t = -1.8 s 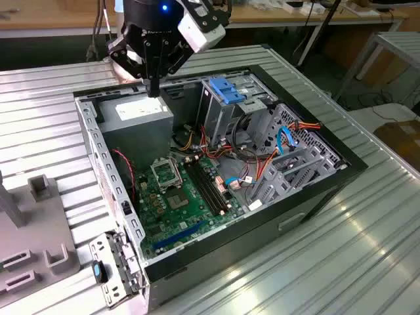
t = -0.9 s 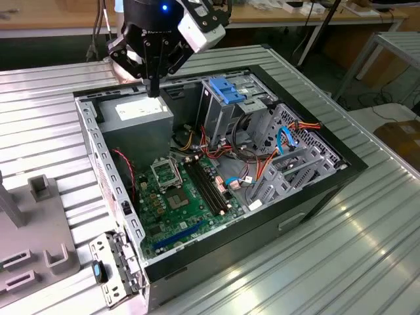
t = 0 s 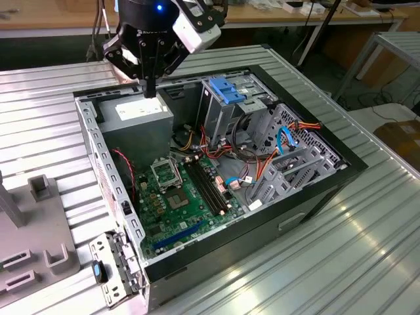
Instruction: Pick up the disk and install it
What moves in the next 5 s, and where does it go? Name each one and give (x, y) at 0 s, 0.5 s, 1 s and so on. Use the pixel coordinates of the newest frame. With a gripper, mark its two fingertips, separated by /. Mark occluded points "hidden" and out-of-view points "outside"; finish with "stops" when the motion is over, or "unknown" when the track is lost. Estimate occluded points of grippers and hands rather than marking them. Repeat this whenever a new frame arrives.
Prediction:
gripper: (149, 95)/(149, 95) (146, 95)/(146, 96) (143, 96)/(142, 96) (137, 97)/(137, 97) (127, 99)/(127, 99) (114, 101)/(113, 101) (99, 104)/(99, 104) (79, 108)/(78, 108) (67, 110)/(67, 110) (51, 113)/(51, 113) (32, 116)/(32, 116)

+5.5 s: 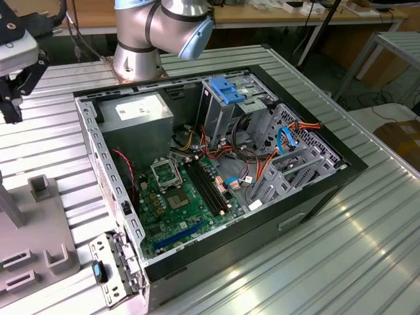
gripper: (14, 120)/(14, 120) outside outside outside outside outside outside outside outside outside outside

